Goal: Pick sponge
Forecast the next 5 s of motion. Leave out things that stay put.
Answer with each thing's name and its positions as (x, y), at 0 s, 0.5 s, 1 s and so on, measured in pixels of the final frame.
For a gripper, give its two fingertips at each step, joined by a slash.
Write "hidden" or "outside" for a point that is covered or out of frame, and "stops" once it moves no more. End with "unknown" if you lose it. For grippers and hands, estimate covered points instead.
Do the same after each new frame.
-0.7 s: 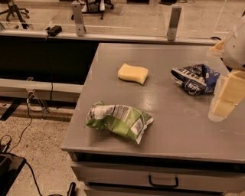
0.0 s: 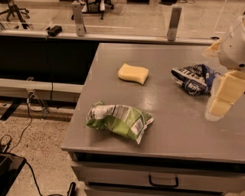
yellow sponge: (133, 74) (133, 74) (133, 74) (133, 74) (133, 74) (133, 74) (133, 74) (132, 76) (131, 79) (131, 76) (133, 65)
robot gripper with yellow fingers: (212, 118)/(203, 54) (186, 109)/(176, 53) (164, 100)/(155, 52) (146, 93)/(141, 52) (137, 94)/(136, 55) (132, 95)/(134, 59) (131, 95)/(134, 65) (131, 89)/(133, 70) (131, 87)/(132, 74) (132, 83)/(132, 73) (135, 72)/(133, 62)

